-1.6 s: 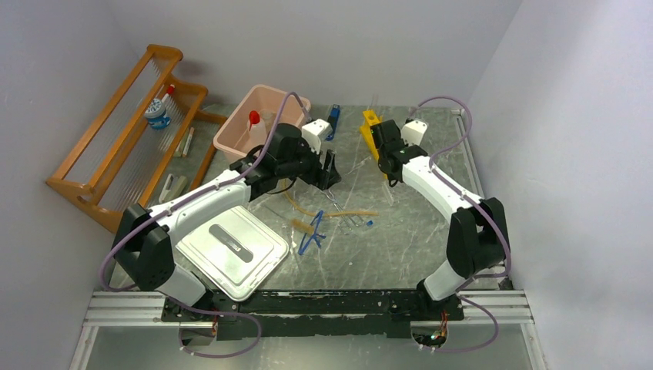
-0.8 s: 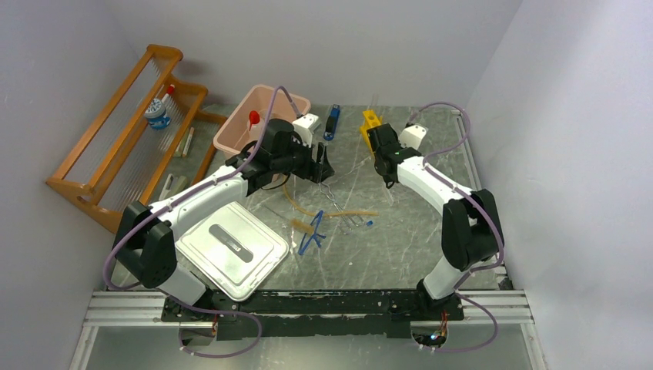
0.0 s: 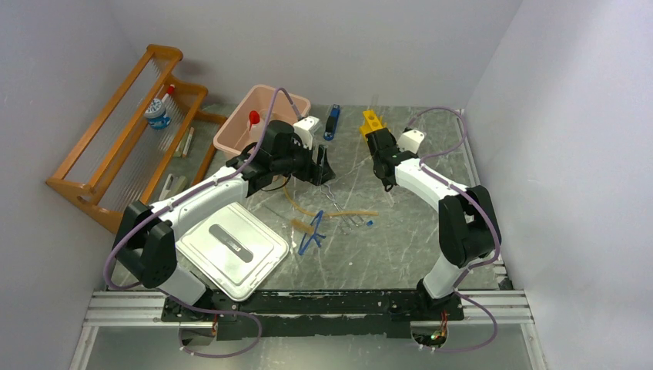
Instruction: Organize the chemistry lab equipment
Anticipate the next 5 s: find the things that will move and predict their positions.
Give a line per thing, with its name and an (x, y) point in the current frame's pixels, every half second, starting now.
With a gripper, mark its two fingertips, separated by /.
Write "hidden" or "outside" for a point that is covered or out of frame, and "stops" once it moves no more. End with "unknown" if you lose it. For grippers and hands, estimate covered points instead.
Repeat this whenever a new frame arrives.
blue-capped test tube: (360, 225) (360, 225) (360, 225) (360, 225) (360, 225) (360, 225) (360, 225) (357, 215) (351, 198) (347, 191) (346, 192)
robot's left gripper: (316, 166)/(334, 174) (317, 166)/(334, 175) (321, 169)/(337, 178) (330, 181)/(344, 190) (322, 183)/(337, 193) (321, 185)/(337, 194) (321, 185)/(337, 195) (327, 189)/(343, 198) (343, 202)/(350, 205) (346, 203)/(347, 203) (342, 204)/(342, 205)
robot's right gripper: (398, 169)/(403, 172) (397, 167)/(404, 171) (393, 165)/(400, 169) (365, 217)/(374, 223) (365, 221)/(372, 226) (366, 222)/(370, 225) (365, 221)/(368, 223) (366, 201)/(369, 203) (354, 182)/(356, 184) (352, 178)/(363, 186) (345, 185)/(357, 193)

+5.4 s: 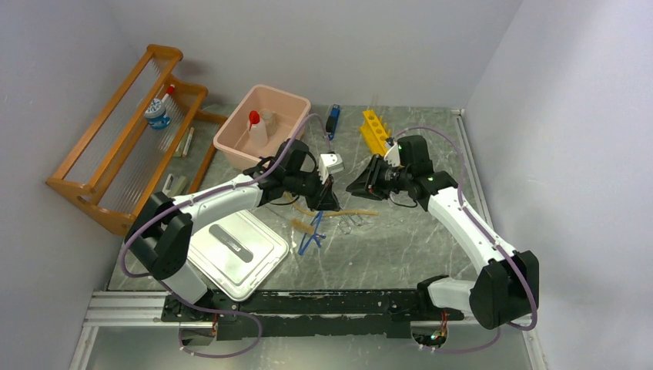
blue-capped test tube: (347, 194) (357, 183) (391, 179) hidden hidden hidden hidden hidden hidden hidden hidden
robot's left gripper: (339, 207)/(339, 208) (332, 195)/(340, 210) (324, 187)/(336, 197) (322, 187)/(334, 196) (316, 184)/(330, 193) stops
robot's right gripper: (348, 189)/(352, 192) (356, 181)/(359, 182) (396, 171)/(400, 172) (392, 172)/(395, 173) (394, 171)/(397, 173) (394, 172)/(397, 174) (392, 174)/(397, 177) (389, 174)/(399, 180) (389, 177)/(398, 181) (392, 185)/(395, 186) (396, 184)/(398, 184)

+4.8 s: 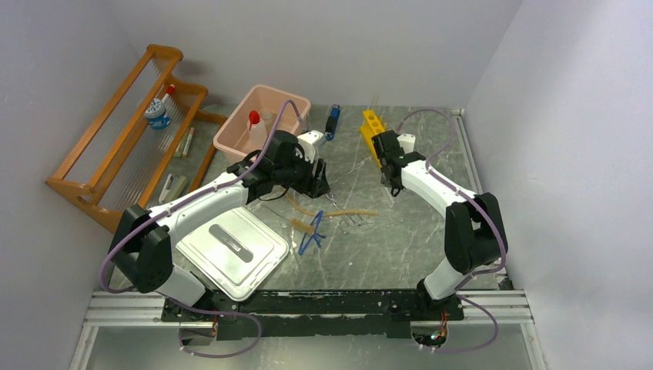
blue safety glasses: (311, 233) (311, 233) (311, 233) (311, 233) (311, 233) (311, 233) (311, 233) (311, 234) (311, 237) (332, 239) (354, 226)
tan test tube brush: (309, 230) (309, 230) (309, 230) (309, 230) (309, 230) (309, 230) (309, 230) (309, 230) (310, 230) (326, 232) (327, 221)
robot's left gripper: (316, 181)/(330, 189) (316, 181)/(330, 189) (316, 181)/(330, 189) (316, 181)/(330, 189) (316, 181)/(330, 189) (315, 181)/(330, 189) (312, 186)/(327, 194) (311, 222)/(322, 227) (326, 230)/(327, 230) (346, 236)/(347, 236) (359, 228)/(360, 228)
robot's right gripper: (395, 184)/(398, 184) (396, 181)/(398, 182) (395, 180)/(402, 182) (390, 186)/(394, 187) (389, 180)/(393, 181) (386, 178)/(394, 180) (371, 170)/(384, 174) (356, 202)/(368, 207) (359, 201)/(370, 205) (368, 199)/(379, 203) (378, 195)/(390, 200)

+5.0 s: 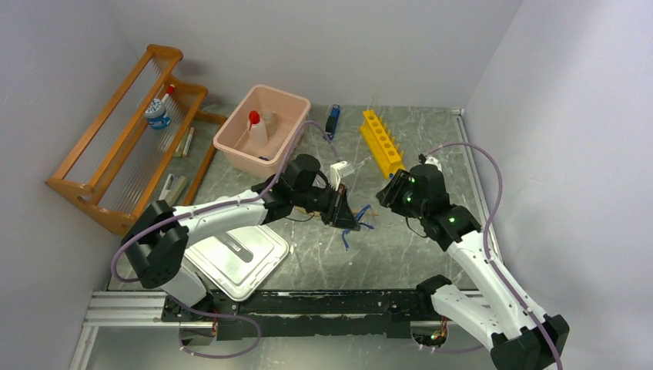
blue safety glasses: (355, 225) (361, 212) (341, 177) (306, 135) (278, 129) (274, 135) stops
tan test tube brush: (328, 220) (325, 217) (308, 259) (301, 278) stops
robot's left gripper: (359, 228)/(360, 228) (365, 211)/(366, 212) (347, 175)/(347, 175) (317, 129)/(318, 129) (286, 117)/(287, 118) (281, 123)/(282, 124) (284, 133)/(285, 134) (283, 132)/(291, 132) (274, 114)/(289, 116) (260, 156)/(275, 158) (253, 187)/(268, 189)
robot's right gripper: (379, 194)/(391, 199) (381, 185)/(395, 191) (379, 178)/(393, 185) (369, 174)/(382, 181) (356, 163)/(370, 170) (351, 163)/(364, 168) (351, 162)/(364, 168) (349, 162)/(363, 168) (338, 171)/(352, 176) (312, 222)/(325, 225) (311, 252)/(321, 255)

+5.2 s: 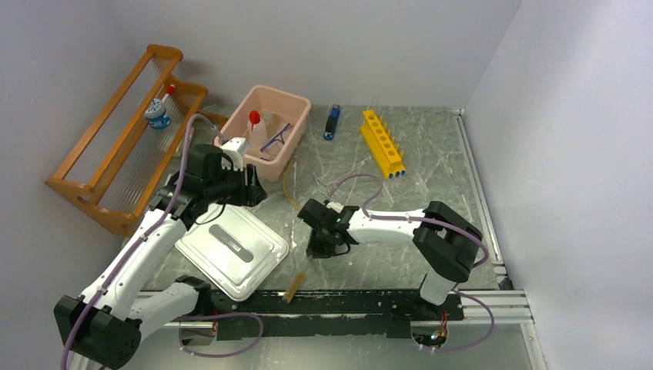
tan test tube brush: (301, 278) (303, 266) (298, 213) (295, 210) (295, 206) (293, 202) (284, 165) (270, 135) (267, 149) (261, 153) (261, 153)
robot's left gripper: (251, 192)/(266, 194) (255, 208)/(274, 210) (282, 196)/(292, 197) (294, 194)/(298, 195) (291, 186)/(297, 187) (302, 186)/(302, 187) (294, 135)/(294, 135) (280, 129)/(280, 129) (281, 144)/(285, 146) (279, 129)/(290, 131) (259, 132)/(275, 136)
robot's right gripper: (308, 254)/(314, 255) (309, 238)/(309, 238) (306, 185)/(306, 185) (300, 180)/(300, 180) (303, 175)/(303, 175) (298, 172)/(299, 172) (311, 148)/(327, 152) (325, 146)/(342, 150) (322, 149)/(340, 153) (319, 150)/(336, 153) (286, 217)/(300, 212)

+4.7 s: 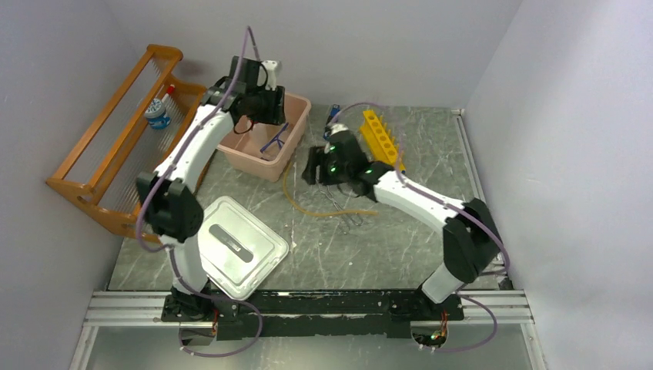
clear long-stem glass funnel: (293, 237) (293, 237) (293, 237) (293, 237) (303, 199) (303, 166) (299, 158) (299, 158) (294, 131) (279, 127) (272, 137)
robot's left gripper: (271, 118)/(286, 121) (253, 150)/(268, 152) (242, 187)/(255, 186) (242, 189)/(256, 188) (257, 184)/(272, 184) (286, 164)/(295, 167) (295, 165)/(298, 166) (300, 166)/(300, 167) (296, 144)/(297, 145) (278, 123)/(278, 123) (275, 143)/(275, 143)
robot's right gripper: (302, 176)/(320, 175) (283, 227)/(294, 223) (288, 235)/(294, 233) (291, 233)/(292, 232) (300, 183)/(301, 183) (303, 145)/(304, 145) (299, 141)/(300, 141) (298, 141)/(299, 141) (302, 135)/(315, 141) (324, 131)/(340, 136) (328, 125)/(344, 131)

